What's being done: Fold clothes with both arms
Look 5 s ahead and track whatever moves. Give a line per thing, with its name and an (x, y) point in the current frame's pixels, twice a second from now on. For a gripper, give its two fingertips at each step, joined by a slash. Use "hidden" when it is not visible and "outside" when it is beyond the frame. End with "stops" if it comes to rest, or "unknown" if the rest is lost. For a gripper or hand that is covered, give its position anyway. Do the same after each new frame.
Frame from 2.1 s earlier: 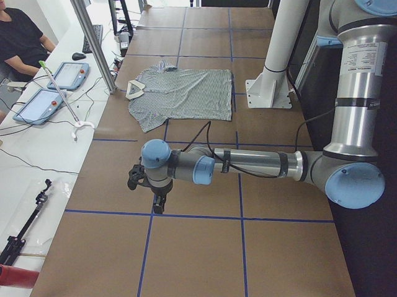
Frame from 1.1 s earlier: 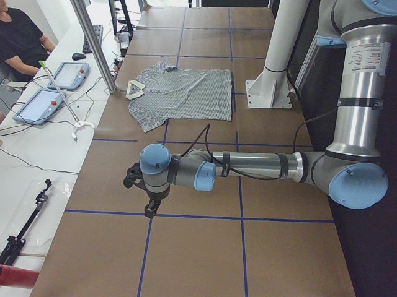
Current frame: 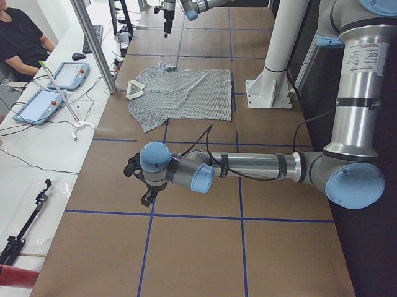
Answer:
robot's left gripper: (151, 201)/(164, 182) (151, 199)/(164, 181) (155, 201)/(168, 182) (156, 201)/(169, 182) (156, 200)/(169, 182) (148, 188)/(160, 169) (141, 158)/(150, 140) (144, 136)/(151, 120) (141, 129)/(146, 115) (139, 128)/(141, 119) (141, 131)/(143, 123)
robot's right gripper: (168, 39)/(171, 36) (164, 56)/(169, 53) (162, 62)/(166, 58) (162, 63)/(166, 60) (164, 63)/(165, 62) (164, 64)/(164, 64) (157, 66)/(157, 66) (153, 75)/(153, 75) (153, 78)/(155, 76) (152, 67)/(158, 63) (158, 52)/(164, 50)

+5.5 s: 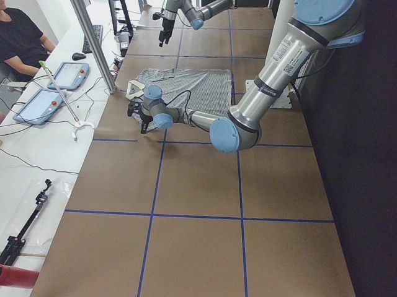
robot's left gripper: (143, 133)/(145, 126) (145, 134)/(146, 127) (145, 132)/(146, 128) (144, 122)/(144, 122) (148, 108)/(148, 107) (152, 103)/(152, 103) (153, 103)/(153, 102) (158, 97)/(159, 90) (172, 103)/(174, 94) (174, 107)/(176, 96) (175, 109)/(176, 98)
robot's right gripper: (162, 49)/(167, 46) (163, 48)/(169, 45) (164, 47)/(169, 45) (164, 47)/(170, 44) (165, 47)/(170, 44) (165, 47)/(170, 44) (166, 47)/(171, 45) (180, 56)/(185, 53) (201, 67)/(206, 64) (218, 73)/(223, 69) (224, 73)/(229, 70)

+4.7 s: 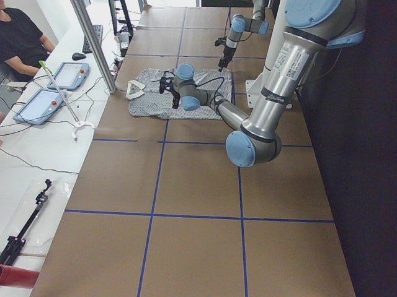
robot's left gripper: (174, 107)/(176, 97) (175, 109)/(176, 99) (175, 110)/(177, 99) (176, 108)/(177, 97) (195, 108)/(194, 97) (217, 116)/(215, 107) (228, 120)/(226, 111) (231, 121)/(228, 113) (231, 123)/(229, 116) (230, 119)/(230, 118) (236, 111)/(236, 110)
robot's right gripper: (221, 73)/(226, 69) (225, 74)/(230, 70) (227, 74)/(231, 71) (230, 73)/(230, 73) (229, 71)/(229, 71) (228, 70)/(228, 70) stops

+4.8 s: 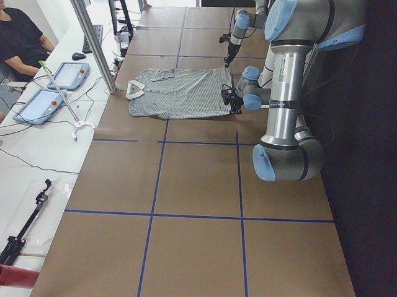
striped polo shirt: (182, 93) (187, 93) (191, 93) (190, 94) (184, 94) (177, 95) (173, 95) stops
robot's left gripper: (231, 114)/(231, 114) (246, 105)/(246, 105) (249, 102)/(249, 102) (231, 103)/(231, 103) (200, 105)/(200, 105) (179, 109)/(179, 109) (166, 110)/(166, 110) (158, 114)/(158, 113) (154, 116)/(154, 116) stops
robot's right gripper: (227, 69)/(227, 69) (233, 64)/(233, 64) (237, 59)/(237, 59) (225, 59)/(225, 59) (194, 62)/(194, 62) (171, 61)/(171, 61) (162, 67)/(162, 66) (161, 69)/(161, 69) (160, 70)/(160, 70) (160, 71)/(161, 71) (156, 72)/(161, 69)

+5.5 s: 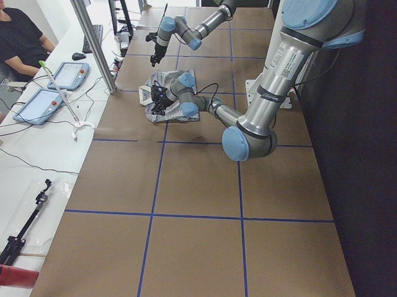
striped polo shirt: (171, 97) (171, 97) (171, 97) (171, 97) (171, 97) (181, 93) (193, 89) (201, 86) (209, 85) (213, 84) (213, 84)
robot's left gripper: (153, 114)/(153, 112) (156, 115)/(156, 112) (156, 114)/(156, 111) (156, 113)/(156, 110) (156, 113)/(156, 110) (156, 112)/(156, 109) (158, 107)/(158, 103) (168, 97)/(167, 94) (188, 99)/(188, 94) (204, 109)/(202, 102) (211, 111)/(208, 105)
robot's right gripper: (155, 68)/(159, 65) (174, 67)/(178, 64) (185, 71)/(190, 67) (189, 72)/(194, 69) (193, 73)/(193, 72) (199, 70)/(199, 70) (221, 66)/(221, 66) (247, 65)/(247, 64) (236, 63)/(240, 59) (201, 52)/(208, 47) (195, 49)/(201, 45)

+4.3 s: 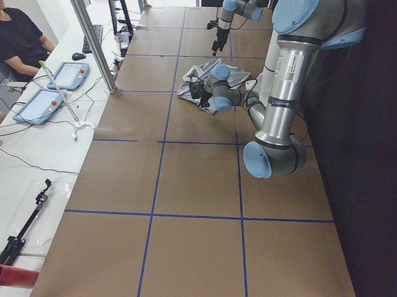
striped polo shirt: (213, 84) (213, 84) (213, 84) (213, 84) (213, 84) (213, 84) (210, 86) (205, 90) (199, 94) (192, 99) (186, 103)
robot's left gripper: (199, 106)/(197, 99) (209, 109)/(206, 103) (212, 113)/(209, 107) (213, 116)/(210, 110) (213, 116)/(211, 111) (212, 114)/(211, 112) (209, 112)/(209, 112) (189, 112)/(189, 112) (157, 112)/(157, 111) (143, 116)/(143, 116) (153, 113)/(153, 109)
robot's right gripper: (215, 57)/(222, 53) (196, 50)/(202, 45) (195, 49)/(201, 45) (195, 50)/(201, 45) (195, 50)/(201, 45) (195, 50)/(201, 45) (195, 50)/(201, 45) (195, 50)/(201, 45) (195, 50)/(202, 45) (196, 50)/(202, 45) (200, 59)/(205, 54)

